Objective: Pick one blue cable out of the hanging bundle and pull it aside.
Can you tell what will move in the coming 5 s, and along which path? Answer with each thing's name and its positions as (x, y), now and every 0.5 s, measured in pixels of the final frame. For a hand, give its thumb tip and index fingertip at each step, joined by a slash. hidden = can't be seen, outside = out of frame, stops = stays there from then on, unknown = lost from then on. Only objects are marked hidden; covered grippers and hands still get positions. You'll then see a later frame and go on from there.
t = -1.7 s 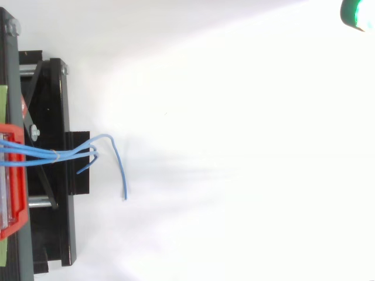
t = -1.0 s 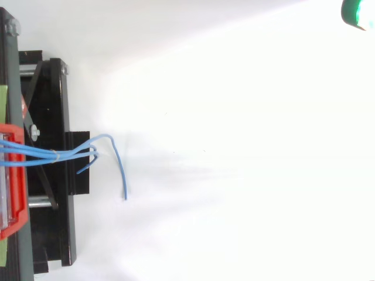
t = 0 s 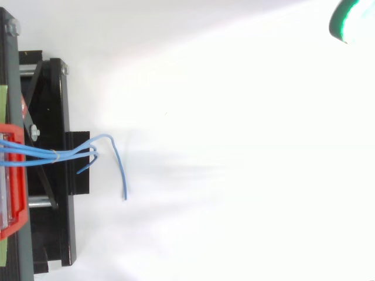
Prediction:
robot hand with glowing fingertips: (374, 102)/(350, 39) (325, 95)/(281, 37) (275, 88)/(212, 35) (238, 68)/(191, 13) (201, 100)/(157, 45) (157, 160)/(114, 118) (130, 167)/(90, 128) (119, 139)/(79, 95) (84, 186)/(43, 143) (85, 189)/(50, 147) (84, 192)/(56, 154)

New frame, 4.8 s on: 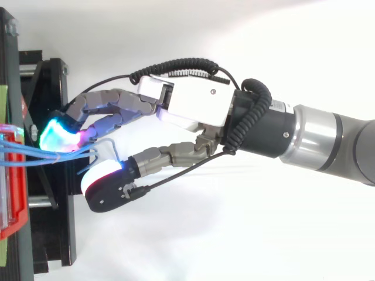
long blue cable: (82, 150) (84, 155) (85, 159) (87, 158) (89, 154) (90, 151) (95, 156) (95, 158) (95, 159) (96, 158) (97, 156)
blue cable: (63, 156) (65, 159) (68, 162) (72, 159) (76, 155) (81, 152) (88, 157) (85, 162) (84, 165) (85, 163) (86, 162)
blue cable: (59, 160) (60, 164) (62, 168) (63, 169) (65, 170) (66, 170) (69, 175) (69, 178) (68, 180) stops
yellow rubber band: (57, 157) (59, 160) (62, 163) (63, 161) (63, 157) (64, 154) (68, 158) (67, 160) (66, 162) (66, 160) (66, 157)
robot hand with glowing fingertips: (86, 190)/(54, 150) (82, 194)/(59, 160) (79, 197)/(64, 171) (79, 190)/(68, 170) (79, 180)/(72, 167) (79, 170)/(76, 164) (87, 177)/(83, 170) (90, 187)/(83, 174) (94, 196)/(84, 177) (95, 195)/(85, 175) (97, 194)/(85, 174)

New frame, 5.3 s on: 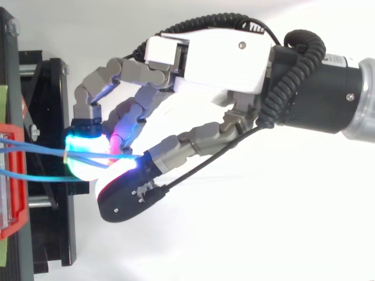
long blue cable: (97, 156) (96, 149) (98, 140) (99, 140) (99, 139) (99, 140) (99, 141) (98, 142) (98, 143) (98, 143) (101, 145)
blue cable: (87, 161) (91, 153) (90, 141) (91, 141) (91, 141) (91, 141) (90, 144) (90, 147) (89, 149) (91, 149) (94, 149)
yellow rubber band: (66, 156) (66, 153) (64, 139) (65, 139) (65, 138) (65, 138) (63, 140) (62, 141) (61, 142) (63, 144) (64, 146)
robot hand with glowing fingertips: (98, 195)/(86, 174) (74, 154)/(83, 164) (80, 152)/(81, 155) (79, 146)/(82, 154) (79, 139)/(83, 153) (80, 137)/(83, 153) (92, 152)/(83, 155) (104, 167)/(84, 157) (113, 182)/(84, 158) (107, 186)/(85, 157) (94, 167)/(83, 156)

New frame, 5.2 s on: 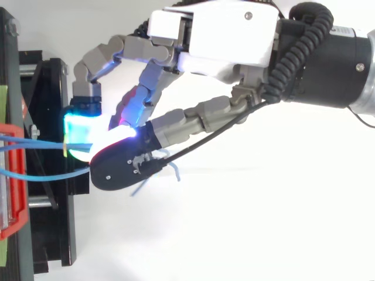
long blue cable: (102, 147) (101, 157) (101, 158) (101, 157) (103, 156) (108, 157) (116, 152) (110, 155) (110, 156) (110, 150) (109, 146)
blue cable: (96, 150) (93, 159) (93, 162) (96, 162) (100, 160) (104, 163) (116, 160) (107, 160) (100, 163) (102, 165) (95, 158)
yellow rubber band: (65, 148) (69, 157) (67, 159) (66, 157) (68, 154) (73, 155) (73, 150) (74, 157) (76, 158) (71, 156) (69, 149)
robot hand with glowing fingertips: (91, 163)/(84, 157) (98, 174)/(86, 163) (100, 177)/(85, 165) (100, 176)/(86, 165) (100, 175)/(89, 164) (109, 181)/(95, 164) (106, 172)/(98, 157) (106, 173)/(98, 160) (111, 179)/(101, 162) (103, 168)/(96, 161) (103, 164)/(96, 159)

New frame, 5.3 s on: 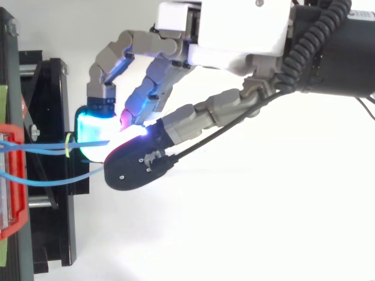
long blue cable: (109, 143) (114, 148) (116, 152) (112, 157) (111, 158) (109, 161) (106, 166) stops
blue cable: (89, 152) (81, 153) (73, 154) (70, 154) (68, 155) stops
blue cable: (59, 183) (58, 183) (57, 184) (56, 188) stops
yellow rubber band: (68, 145) (71, 149) (76, 153) (84, 156) (91, 158) (93, 162) (95, 167) stops
robot hand with glowing fingertips: (105, 163)/(97, 157) (111, 165)/(105, 159) (117, 167)/(113, 162) (126, 169)/(120, 167) (133, 169)/(125, 167) (133, 171)/(124, 171) (132, 173)/(122, 177) stops

